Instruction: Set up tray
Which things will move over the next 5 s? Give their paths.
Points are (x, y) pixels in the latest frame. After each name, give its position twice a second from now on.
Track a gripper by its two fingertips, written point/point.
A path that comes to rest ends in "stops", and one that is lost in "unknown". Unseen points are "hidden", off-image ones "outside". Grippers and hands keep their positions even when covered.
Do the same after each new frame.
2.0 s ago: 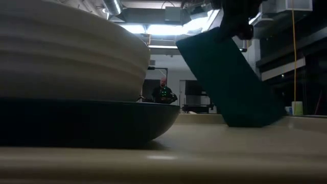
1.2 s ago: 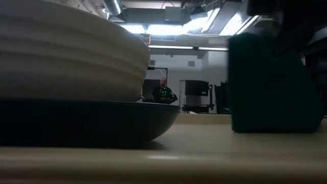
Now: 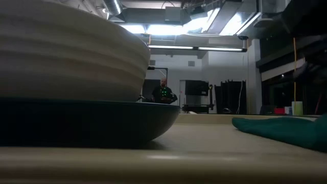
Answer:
green cloth napkin: (296, 130) (291, 130) (283, 124) (280, 124) (283, 124) (286, 124) (283, 126) (281, 128) stops
beige tray: (163, 146) (162, 144) (161, 138) stops
white ribbed bowl: (66, 64) (65, 64) (59, 67) stops
dark teal plate: (83, 122) (81, 121) (74, 118) stops
robot's right gripper: outside outside (312, 134)/(310, 134) (316, 127)/(314, 128) outside outside outside (319, 47)/(288, 67) (311, 86)/(290, 98) (313, 90)/(306, 99) (326, 99)/(326, 100)

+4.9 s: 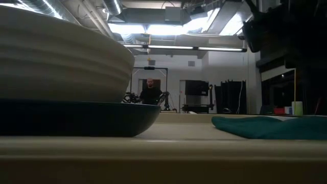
robot's left gripper: outside outside outside outside outside outside outside outside outside (109, 15)/(109, 15) (113, 17)/(113, 17)
robot's right gripper: (322, 98)/(321, 99) (323, 105)/(323, 105) (323, 124)/(323, 124) (297, 129)/(297, 129) (306, 119)/(306, 119) (247, 77)/(247, 77) (192, 66)/(198, 67) (177, 62)/(183, 65) (163, 88)/(169, 90) (189, 93)/(204, 95) (181, 104)/(195, 107)

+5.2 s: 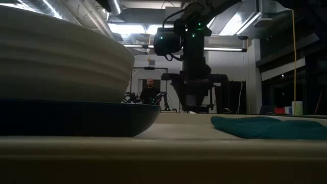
green cloth napkin: (277, 129) (277, 129) (277, 129) (277, 129) (284, 131) (290, 134) stops
beige tray: (160, 137) (160, 137) (160, 137) (160, 137) (162, 143) (163, 148) stops
dark teal plate: (73, 118) (73, 118) (73, 118) (73, 118) (72, 120) (71, 123) stops
silver table knife: hidden hidden hidden hidden hidden hidden hidden (198, 90) (188, 62) hidden hidden
robot's left gripper: (112, 13)/(112, 13) (111, 11)/(111, 11) (112, 11)/(112, 11) (112, 10)/(112, 10) (113, 10)/(112, 10) (113, 10)/(113, 10) (113, 10)/(113, 10) (113, 10)/(113, 10) (111, 9)/(111, 9) (111, 2)/(111, 2) outside
robot's right gripper: (184, 108)/(197, 111) (188, 112)/(201, 113) (188, 117)/(202, 119) (187, 122)/(201, 124) (193, 124)/(198, 125) (193, 124)/(196, 124) (194, 121)/(196, 122) (202, 104)/(204, 104) (191, 66)/(192, 66) (174, 14)/(176, 15) outside

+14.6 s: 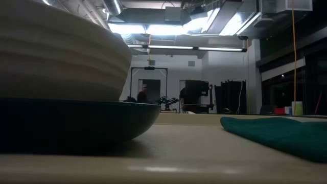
silver table knife: hidden hidden hidden hidden (294, 65) (305, 73) (301, 50) (302, 45) (303, 48) (304, 51) hidden

